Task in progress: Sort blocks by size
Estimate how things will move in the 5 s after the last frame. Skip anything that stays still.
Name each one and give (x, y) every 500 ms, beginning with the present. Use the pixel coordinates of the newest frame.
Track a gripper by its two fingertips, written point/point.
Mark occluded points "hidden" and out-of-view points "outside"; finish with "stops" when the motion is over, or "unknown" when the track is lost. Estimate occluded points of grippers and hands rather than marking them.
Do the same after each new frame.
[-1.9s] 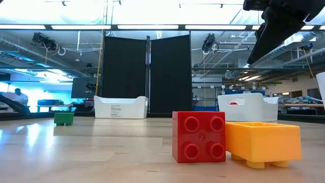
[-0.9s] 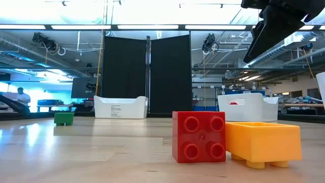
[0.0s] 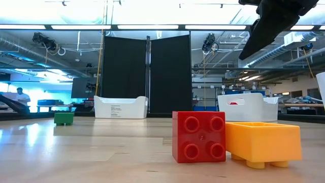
orange block: hidden hidden hidden hidden (75, 22) (222, 4) (291, 1) hidden hidden hidden hidden
robot's left gripper: outside outside outside outside (110, 30)/outside (210, 8)/outside outside outside outside outside (297, 40)/outside
robot's right gripper: (245, 54)/(241, 60) (243, 51)/(239, 58) (242, 51)/(239, 58) (243, 51)/(239, 58) (235, 56)/(234, 61) (245, 76)/(243, 73) (248, 81)/(243, 77) stops

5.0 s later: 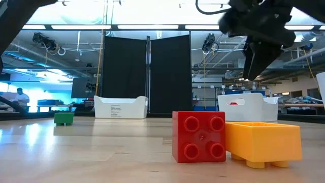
robot's left gripper: (297, 40)/outside (213, 45)/(229, 23) (125, 49)/(121, 32) (88, 61)/(76, 48) (78, 60)/(64, 49) (77, 61)/(63, 50) (79, 59)/(65, 47) (81, 59)/(70, 49) (84, 59)/(80, 51) stops
robot's right gripper: (250, 81)/(245, 79) (249, 78)/(246, 80) (223, 64)/(229, 74) (195, 40)/(210, 51) (177, 66)/(194, 67) (177, 64)/(195, 65) (177, 65)/(196, 64) (178, 81)/(195, 82) (188, 113)/(202, 109) (190, 119)/(200, 117) (196, 112)/(201, 111)

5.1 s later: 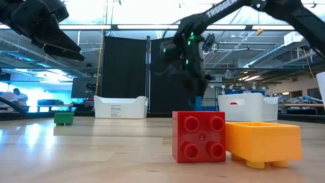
blue block: (196, 103) (174, 98) (153, 93) (131, 88) (133, 91) (133, 98) hidden hidden hidden hidden hidden
robot's left gripper: (84, 59)/(80, 51) (84, 59)/(80, 51) (84, 59)/(80, 52) (84, 59)/(81, 51) (85, 59)/(82, 52) (84, 60)/(83, 52) (85, 60)/(84, 52) (86, 57)/(86, 48) (88, 53)/(87, 42) (88, 55)/(85, 43) (88, 53)/(82, 41)
robot's right gripper: (194, 105)/(200, 104) (172, 70)/(178, 72) (136, 52)/(141, 56) (127, 85)/(132, 89) (128, 90)/(135, 92) (130, 96)/(136, 98) (130, 95)/(138, 98) (151, 75)/(158, 77) (162, 51)/(170, 53) (172, 53)/(182, 54) (194, 57)/(207, 59)

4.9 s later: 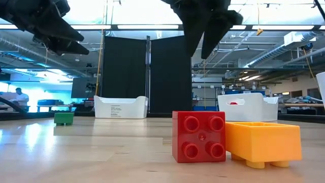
green block: (64, 119) (64, 119) (64, 119) (64, 119) (64, 119) (74, 116) (101, 99) (145, 66) (188, 58) (232, 57) (234, 70)
robot's left gripper: (89, 52)/(84, 39) (79, 61)/(57, 54) (95, 61)/(69, 67) (81, 100)/(48, 103) (80, 124)/(48, 125) (77, 127)/(63, 128) (95, 111)/(85, 112) (142, 75)/(140, 74) (197, 59)/(199, 58) (231, 61)/(237, 60) (239, 81)/(245, 80)
robot's right gripper: (191, 58)/(205, 59) (229, 52)/(239, 58) (234, 34)/(252, 48) (215, 31)/(236, 46) (214, 31)/(236, 46) (243, 28)/(258, 47) (272, 15)/(274, 42) outside outside outside outside

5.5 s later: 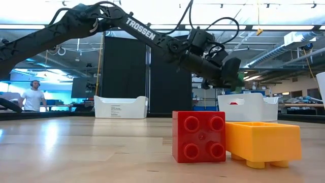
green block: (237, 83) (239, 98) hidden hidden hidden hidden hidden hidden hidden hidden hidden
red square block: (199, 137) (199, 137) (199, 137) (199, 137) (199, 137) (199, 137) (199, 137) (199, 137) (199, 136) (197, 118) (221, 27)
robot's left gripper: (238, 85)/(245, 84) (238, 87)/(245, 86) (236, 85)/(246, 84) (231, 71)/(241, 69) (211, 63)/(216, 58) (148, 47)/(144, 36) (99, 62)/(82, 49) (97, 65)/(82, 51) (97, 65)/(82, 51) (109, 49)/(95, 31) (122, 32)/(113, 13)
robot's right gripper: outside outside outside outside outside outside (230, 14)/(228, 38) (190, 54)/(179, 71) (212, 148)/(197, 139) (209, 147)/(201, 142) (217, 37)/(213, 41)

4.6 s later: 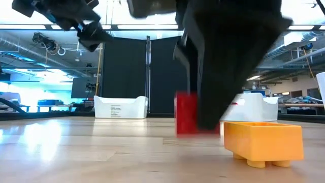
red square block: (197, 114) (227, 5) hidden hidden hidden hidden hidden hidden hidden hidden hidden
robot's left gripper: (113, 42)/(99, 23) (123, 33)/(115, 15) (124, 33)/(115, 17) (124, 33)/(116, 17) (125, 29)/(117, 13) (111, 21)/(105, 6) (91, 29)/(78, 12) (87, 45)/(75, 32) stops
robot's right gripper: (207, 135)/(200, 132) (229, 17)/(225, 23) outside outside outside outside outside outside outside outside outside/(315, 5)

